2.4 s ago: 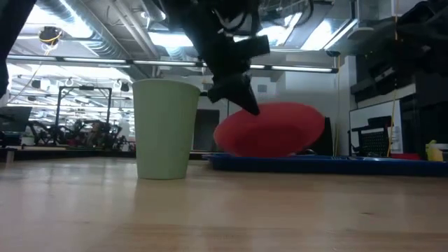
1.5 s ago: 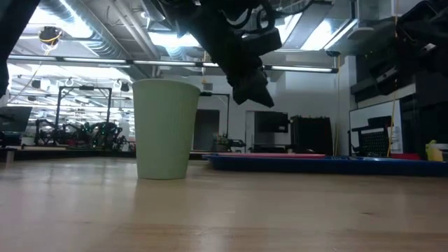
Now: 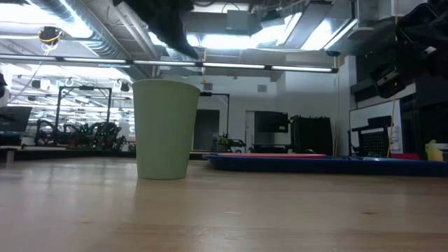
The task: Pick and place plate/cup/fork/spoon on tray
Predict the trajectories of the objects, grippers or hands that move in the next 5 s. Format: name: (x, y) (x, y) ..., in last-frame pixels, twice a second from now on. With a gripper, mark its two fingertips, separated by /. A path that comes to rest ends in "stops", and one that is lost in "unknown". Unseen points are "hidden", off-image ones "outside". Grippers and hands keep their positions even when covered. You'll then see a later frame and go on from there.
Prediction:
robot's left gripper: (198, 58)/(198, 58) (196, 56)/(195, 55) (193, 72)/(192, 71) (198, 70)/(197, 69) (198, 72)/(197, 71) (200, 68)/(199, 66) (201, 67)/(200, 65) (200, 106)/(199, 105) (204, 70)/(204, 70) (193, 62)/(192, 63) (183, 40)/(178, 36)

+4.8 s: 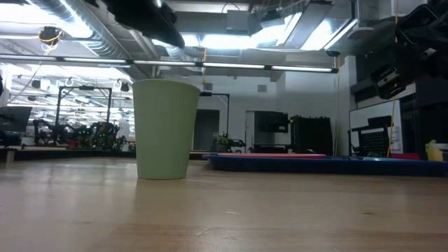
light green cup: (165, 128) (165, 128) (178, 119) (211, 96) (243, 73) (280, 72) (325, 102) (348, 110) (346, 132) (339, 134) (342, 137)
robot's left gripper: (185, 46)/(179, 42) (182, 46)/(178, 41) (179, 83)/(175, 78) (176, 113)/(172, 111) (225, 48)/(225, 48) (286, 58)/(286, 58) (323, 85)/(323, 85) (343, 93)/(343, 93) (346, 110)/(346, 110) (328, 103)/(329, 104) (330, 93)/(331, 94)
robot's right gripper: (408, 36)/(393, 47) (404, 32)/(390, 44) (396, 26)/(383, 38) (396, 28)/(383, 40) (396, 25)/(383, 37) outside outside outside stops

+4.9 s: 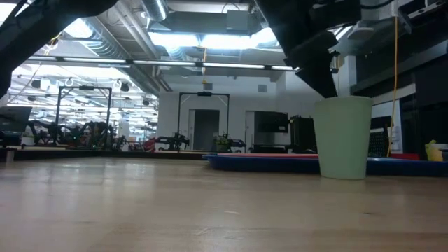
light green cup: (342, 137) (342, 137) (342, 137) (342, 137) (342, 137) (342, 137) (342, 137) (342, 137) (344, 140) (348, 145) (370, 151)
robot's left gripper: (331, 99)/(332, 100) (263, 29)/(261, 29) outside (142, 6)/(139, 3) (127, 58)/(125, 56) (125, 64)/(124, 61) (127, 72)/(126, 70) (126, 74)/(125, 72) (125, 80)/(123, 78) stops
robot's right gripper: outside outside outside outside outside outside (335, 17)/(331, 23) (331, 83)/(327, 86) (334, 107)/(330, 109) (333, 121)/(329, 122) (353, 104)/(350, 107)

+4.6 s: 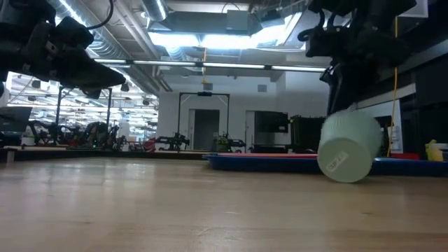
light green cup: (349, 146) (375, 152) (415, 154) hidden hidden hidden hidden hidden hidden hidden (415, 155)
robot's left gripper: (125, 80)/(123, 78) (125, 80)/(123, 78) (125, 80)/(123, 78) (124, 80)/(123, 78) (124, 84)/(122, 82) (122, 84)/(121, 82) (122, 85)/(120, 84) (122, 86)/(120, 84) (119, 85)/(117, 83) (115, 83)/(113, 81) (113, 89)/(110, 87)
robot's right gripper: (332, 118)/(329, 118) (367, 104)/(364, 109) (418, 78)/(418, 84) outside outside outside outside outside outside outside outside

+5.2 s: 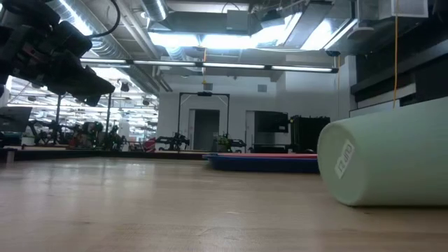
light green cup: (400, 152) (386, 151) (373, 150) (365, 150) (368, 150) (378, 150) (365, 140) (303, 100) (319, 88) (332, 84) (329, 109)
robot's right gripper: outside outside (429, 81)/(434, 87) (405, 98)/(411, 104) (404, 91)/(405, 106) (409, 104)/(409, 121) (398, 116)/(399, 134) (320, 39)/(320, 39) (348, 43)/(348, 43) (340, 80)/(340, 80) (325, 115)/(325, 115)

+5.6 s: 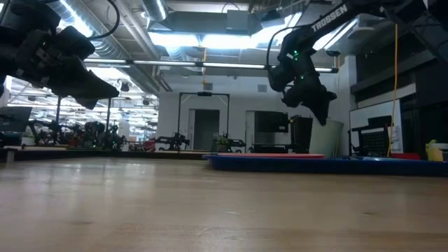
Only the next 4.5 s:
robot's right gripper: (325, 126)/(325, 126) (322, 130)/(324, 130) (316, 121)/(318, 122) (300, 79)/(303, 80) (286, 21)/(285, 26) (333, 33)/(330, 38) (357, 55)/(353, 60) (368, 44)/(363, 50) (373, 47)/(369, 53) (373, 49)/(369, 55)

